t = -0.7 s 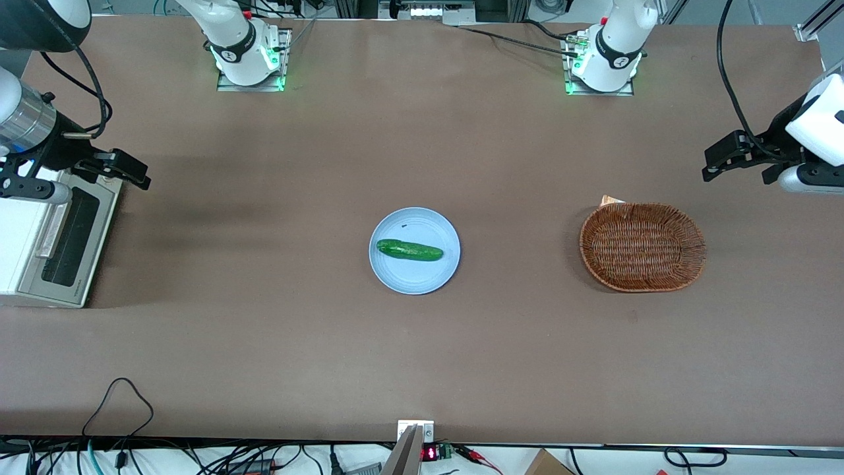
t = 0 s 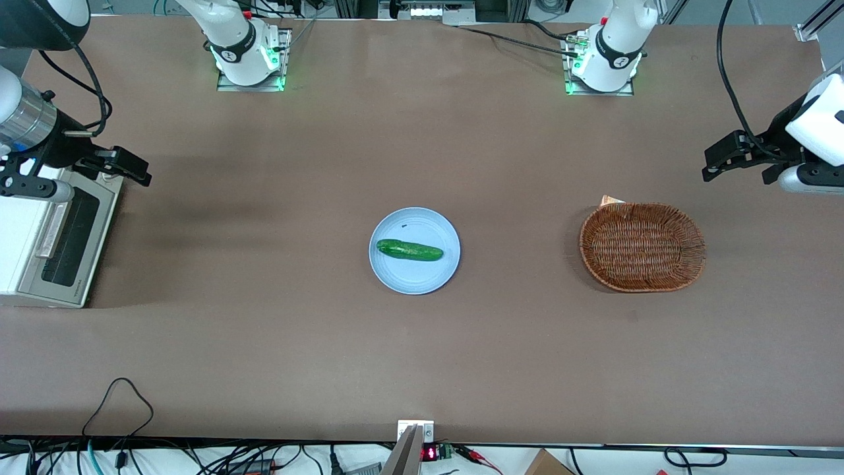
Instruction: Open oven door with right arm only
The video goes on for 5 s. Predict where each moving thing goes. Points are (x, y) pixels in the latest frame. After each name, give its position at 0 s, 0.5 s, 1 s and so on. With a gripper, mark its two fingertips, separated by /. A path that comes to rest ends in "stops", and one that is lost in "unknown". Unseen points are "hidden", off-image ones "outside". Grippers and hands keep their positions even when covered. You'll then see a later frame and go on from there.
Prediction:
left gripper: (149, 182)/(146, 168) (144, 179)/(141, 162) (138, 175)/(136, 157) (125, 181)/(124, 162) (99, 202)/(100, 185) (73, 224)/(75, 208) (55, 239)/(58, 224) (55, 239)/(58, 224) (56, 239)/(59, 224) (60, 240)/(63, 225) (70, 241)/(72, 226)

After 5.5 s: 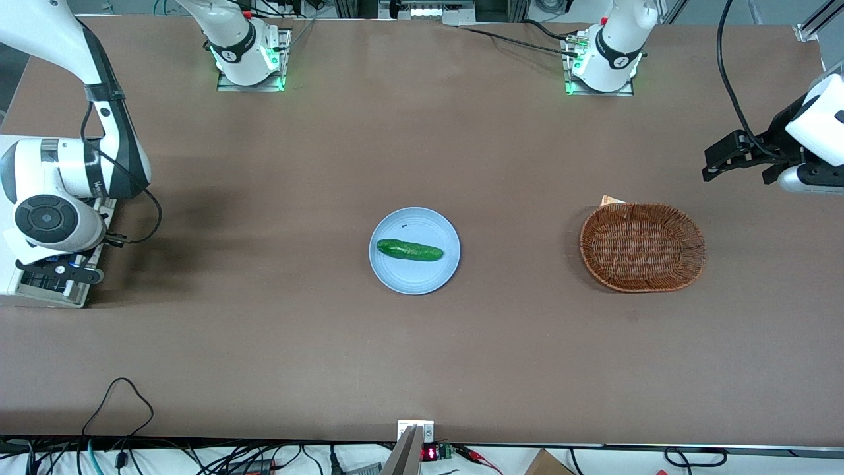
oven door with glass window: (82, 243) (95, 245) (108, 247) (122, 249) (126, 250) stops
left gripper: (80, 241)/(83, 227) (101, 245)/(104, 230) (122, 248)/(124, 234) (142, 252)/(145, 237) (150, 255)/(153, 241) (155, 256)/(157, 241) (158, 234)/(160, 221) (161, 205)/(162, 194) (159, 188)/(158, 175) (152, 178)/(149, 163) (152, 178)/(151, 162)

